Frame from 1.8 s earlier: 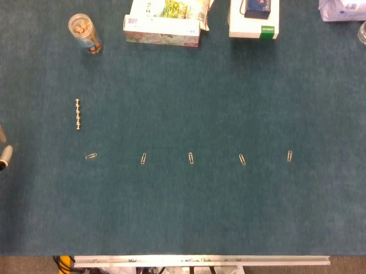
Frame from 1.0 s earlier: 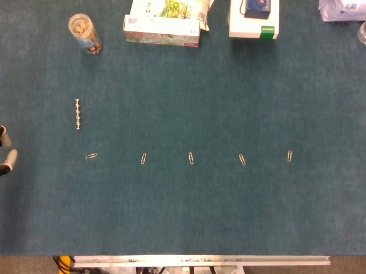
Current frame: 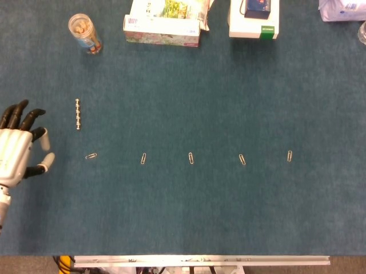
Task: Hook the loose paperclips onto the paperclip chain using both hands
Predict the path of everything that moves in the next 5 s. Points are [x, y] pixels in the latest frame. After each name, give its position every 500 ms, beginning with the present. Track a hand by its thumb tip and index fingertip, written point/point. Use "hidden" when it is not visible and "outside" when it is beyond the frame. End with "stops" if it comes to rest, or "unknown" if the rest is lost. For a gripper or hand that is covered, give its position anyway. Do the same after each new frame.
left robot hand: [51, 155]/[46, 149] [62, 145]/[69, 140] [73, 141]/[83, 133] [79, 136]/[88, 127] [76, 135]/[84, 126] [77, 137]/[85, 127] [66, 135]/[73, 125] [73, 137]/[80, 127] [72, 137]/[79, 127] [62, 134]/[69, 123] [66, 137]/[73, 127]

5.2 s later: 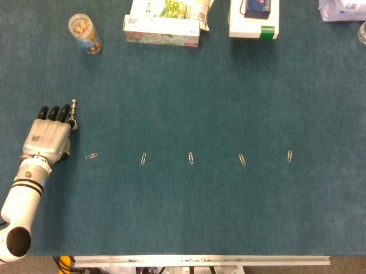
left robot hand: [68, 138]/[75, 128] [59, 136]/[66, 126] [54, 134]/[59, 122] [52, 130]/[56, 118] [56, 129]/[58, 114] [62, 126]/[59, 111] [63, 122]/[60, 112] [62, 123]/[59, 113] [61, 122]/[57, 113] [63, 119]/[60, 113] [62, 118]/[59, 113]

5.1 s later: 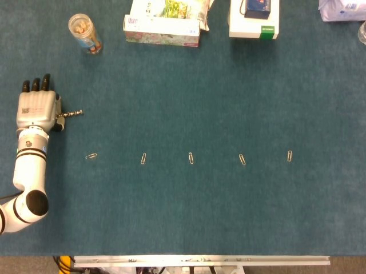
silver beaded magnetic rod: [67, 115] [67, 115] [67, 115] [66, 115] [68, 115] [71, 125] [72, 147] [71, 156] [80, 156] [84, 154] [96, 144]
metal paperclip: [91, 156] [91, 156] [91, 156] [91, 156] [91, 156] [91, 156] [91, 156] [91, 156] [91, 157] [92, 156] [105, 147]
left robot hand: [61, 118]/[59, 114] [61, 119]/[59, 115] [60, 120]/[58, 115] [59, 119]/[57, 114] [62, 120]/[60, 115] [63, 129]/[62, 123] [63, 150]/[63, 144] [61, 159]/[62, 153] [71, 160]/[72, 154] [76, 157]/[76, 152] [88, 147]/[88, 142]

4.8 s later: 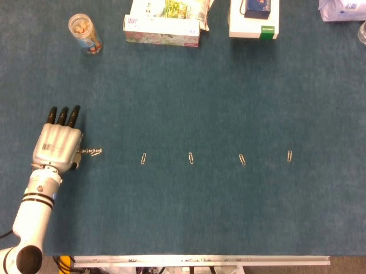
silver beaded magnetic rod: [86, 151] [112, 135] [144, 123] [168, 108] [184, 102] [201, 100] [202, 103] [200, 104] stops
metal paperclip: [95, 154] [121, 138] [153, 126] [177, 112] [192, 105] [208, 103] [209, 107] [207, 110] stops
left robot hand: [78, 154]/[78, 148] [104, 138]/[104, 132] [137, 125]/[137, 119] [160, 111]/[160, 105] [176, 104]/[177, 99] [193, 102]/[194, 96] [200, 100]/[208, 77] [195, 103]/[206, 72] [148, 111]/[160, 81] [77, 120]/[82, 90] [24, 136]/[25, 108]

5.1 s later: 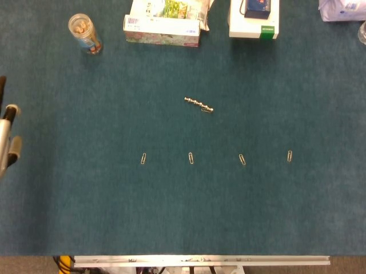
silver beaded magnetic rod: [199, 104] [199, 104] [199, 104] [199, 104] [199, 104] [199, 104] [199, 104] [199, 104] hidden hidden [207, 106]
right robot hand: outside outside outside [351, 100]/[340, 88] [308, 91]/[295, 79] [264, 88]/[251, 78] [235, 90]/[221, 83] [212, 97]/[197, 92] [200, 102]/[186, 100] [200, 103]/[187, 100] [208, 100]/[196, 96]

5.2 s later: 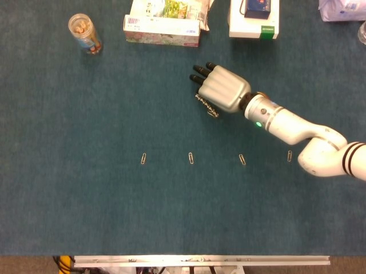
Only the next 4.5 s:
silver beaded magnetic rod: [207, 106] [207, 106] [207, 106] [207, 106] [209, 103] [214, 96] stops
metal paperclip: [212, 114] [212, 114] [212, 114] [212, 114] [210, 110] [205, 100] stops
right robot hand: [210, 99]/[200, 95] [205, 101]/[192, 97] [201, 103]/[190, 98] [201, 102]/[192, 98] [208, 100]/[202, 95] [223, 95]/[214, 88] [226, 92]/[211, 81] [233, 91]/[214, 70] [232, 96]/[208, 67] [227, 94]/[210, 75]

